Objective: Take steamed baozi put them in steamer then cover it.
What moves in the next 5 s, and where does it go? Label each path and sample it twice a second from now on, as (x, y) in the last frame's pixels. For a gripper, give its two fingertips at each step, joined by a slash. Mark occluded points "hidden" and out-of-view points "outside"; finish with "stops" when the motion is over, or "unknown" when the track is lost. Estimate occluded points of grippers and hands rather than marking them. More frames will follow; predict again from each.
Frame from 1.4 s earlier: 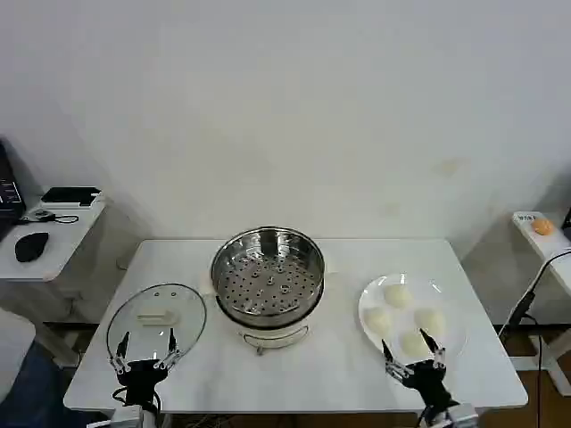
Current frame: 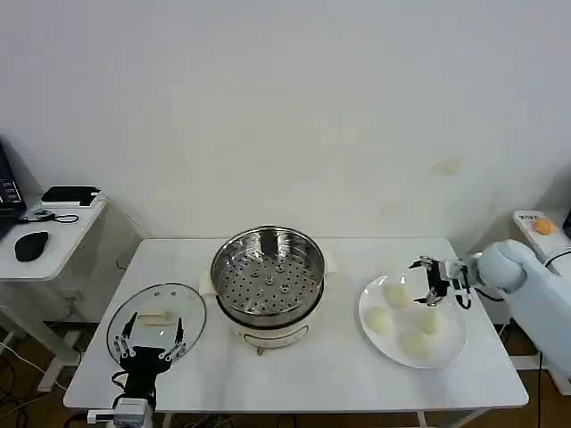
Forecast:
white baozi: (397, 296) (397, 296) (397, 296) (397, 291) (390, 260) (355, 223) (316, 236) (276, 249) (262, 254) stops
robot's left gripper: (142, 311)/(181, 315) (142, 309)/(181, 314) (140, 309)/(179, 314) (139, 309)/(178, 314) (136, 307)/(175, 312) (127, 307)/(167, 311) (117, 307)/(158, 310) (108, 307)/(151, 310) (109, 307)/(151, 309) (111, 306)/(153, 309) (112, 303)/(154, 306)
robot's right gripper: (408, 303)/(402, 276) (409, 314)/(402, 288) (403, 311)/(398, 291) (403, 301)/(398, 283) (389, 256)/(383, 236) (334, 223)/(325, 203) (283, 248)/(270, 230) (270, 262)/(253, 249) (275, 259)/(257, 248) (276, 256)/(252, 242) (304, 244)/(282, 224)

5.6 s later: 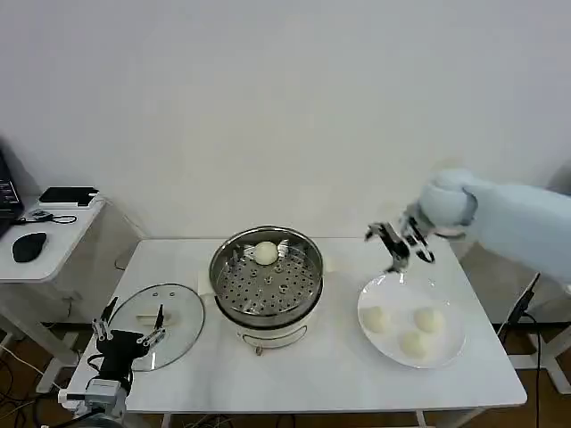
white baozi: (378, 319) (378, 319) (378, 319) (378, 319) (379, 314) (381, 284) (332, 245) (264, 248) (238, 269) (236, 275) (237, 276)
robot's left gripper: (123, 295)/(162, 301) (122, 295)/(161, 301) (118, 297)/(158, 303) (117, 297)/(157, 303) (118, 296)/(158, 302) (117, 293)/(157, 300) (111, 297)/(151, 302) (105, 297)/(146, 300) (102, 296)/(143, 299) (103, 296)/(144, 299) (107, 294)/(147, 298)
robot's right gripper: (392, 291)/(378, 264) (397, 328)/(388, 300) (386, 336)/(378, 309) (379, 335)/(372, 312) (381, 328)/(375, 308) (383, 284)/(377, 262) (313, 250)/(309, 226) (247, 272)/(246, 249) (233, 288)/(234, 267) (234, 290)/(236, 263) (261, 264)/(259, 236)

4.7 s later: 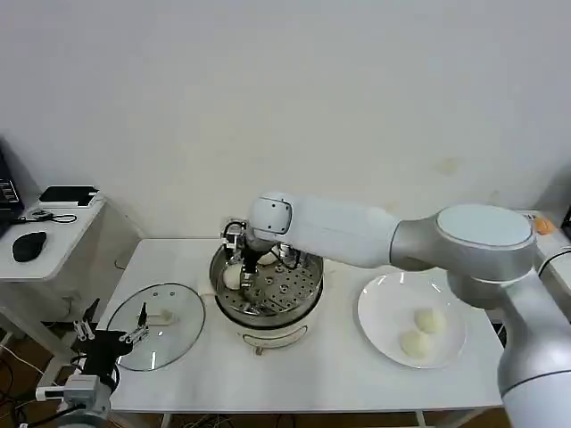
white baozi: (415, 343) (415, 343) (415, 343) (415, 343) (415, 343) (415, 343) (414, 334) (411, 311) (388, 294) (337, 288) (286, 282)
robot's left gripper: (104, 295)/(145, 298) (110, 294)/(150, 298) (120, 297)/(159, 302) (120, 304)/(159, 309) (116, 307)/(155, 311) (113, 307)/(152, 311) (113, 307)/(153, 310) (113, 306)/(153, 310) (110, 304)/(151, 307) (101, 302)/(142, 305) (94, 304)/(136, 306)
robot's right gripper: (238, 284)/(239, 257) (291, 255)/(287, 226) (386, 287)/(379, 256) (429, 344)/(419, 313) (429, 358)/(417, 328) (421, 362)/(410, 333) (418, 359)/(410, 336) (417, 340)/(409, 317) (389, 273)/(382, 250) (312, 247)/(300, 225) (274, 285)/(256, 268)

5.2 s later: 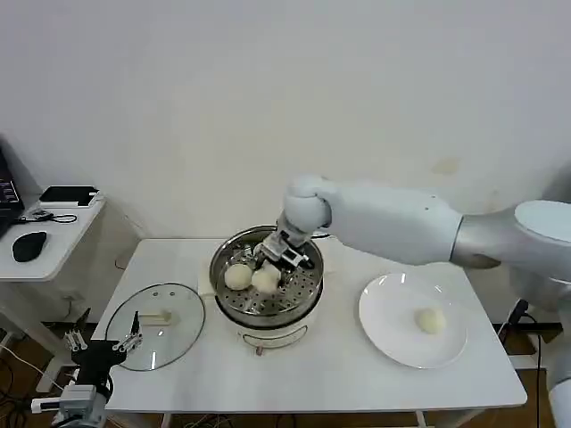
white baozi: (266, 280) (265, 292) (264, 299) stops
white baozi: (430, 320) (430, 320) (430, 320) (430, 320) (430, 320) (430, 320) (430, 320) (429, 319) (429, 309) (399, 259) (329, 236)
robot's left gripper: (95, 305)/(137, 307) (95, 305)/(137, 307) (95, 304)/(136, 307) (95, 300)/(136, 304) (109, 296)/(149, 300) (112, 297)/(152, 303) (111, 301)/(151, 306) (110, 301)/(150, 305) (111, 299)/(151, 304) (111, 297)/(151, 302) (107, 297)/(147, 301)
robot's right gripper: (274, 297)/(254, 281) (276, 310)/(253, 296) (274, 303)/(248, 286) (305, 262)/(285, 237) (392, 282)/(381, 254) (431, 327)/(421, 298) (440, 336)/(431, 309) (431, 335)/(424, 311) (430, 327)/(424, 305) (393, 272)/(387, 249) (321, 252)/(317, 229)

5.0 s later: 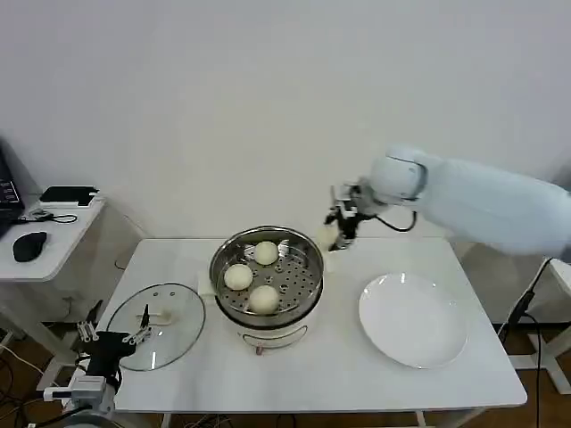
white baozi: (329, 236) (287, 254) (289, 266) (290, 272) stops
robot's left gripper: (107, 297)/(147, 301) (102, 296)/(143, 299) (102, 296)/(143, 299) (101, 296)/(142, 299) (101, 295)/(142, 299) (105, 296)/(145, 300) (108, 300)/(149, 303) (112, 298)/(151, 306) (119, 289)/(149, 305) (117, 288)/(142, 306) (131, 296)/(147, 316)
robot's right gripper: (321, 252)/(317, 229) (285, 270)/(284, 247) (288, 286)/(288, 264) (287, 287)/(287, 265) (287, 283)/(288, 256) (285, 263)/(288, 235) (268, 229)/(283, 201) (345, 218)/(375, 203) (408, 285)/(440, 277) (410, 315)/(442, 308) (406, 325)/(439, 318)

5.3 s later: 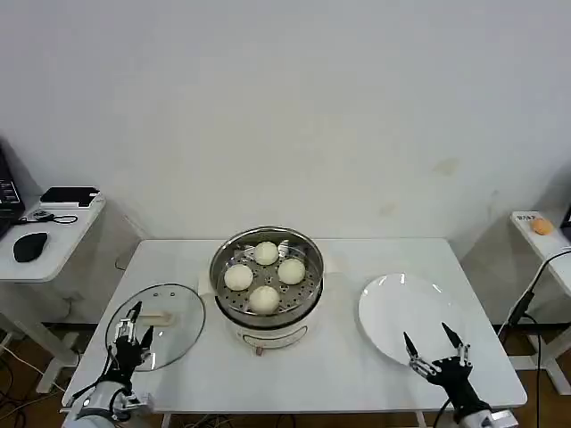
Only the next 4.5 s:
glass lid with cream handle: (156, 326) (156, 326) (156, 326) (156, 326) (153, 326) (136, 315) (115, 301) (133, 282) (183, 274) (216, 265)
robot's left gripper: (146, 305)/(157, 326) (154, 304)/(161, 325) (150, 297)/(156, 318) (153, 299)/(155, 304) (156, 303)/(156, 303) (146, 294)/(146, 294) (116, 275)/(116, 275) (130, 252)/(130, 252) (185, 245)/(185, 245) (218, 234)/(218, 234)
robot's right gripper: (408, 328)/(441, 321) (405, 333)/(438, 325) (402, 335)/(435, 328) (402, 336)/(435, 328) (403, 335)/(435, 328) (400, 334)/(433, 326) (394, 336)/(426, 327) (389, 338)/(420, 329) (382, 343)/(413, 334) (373, 347)/(404, 337)

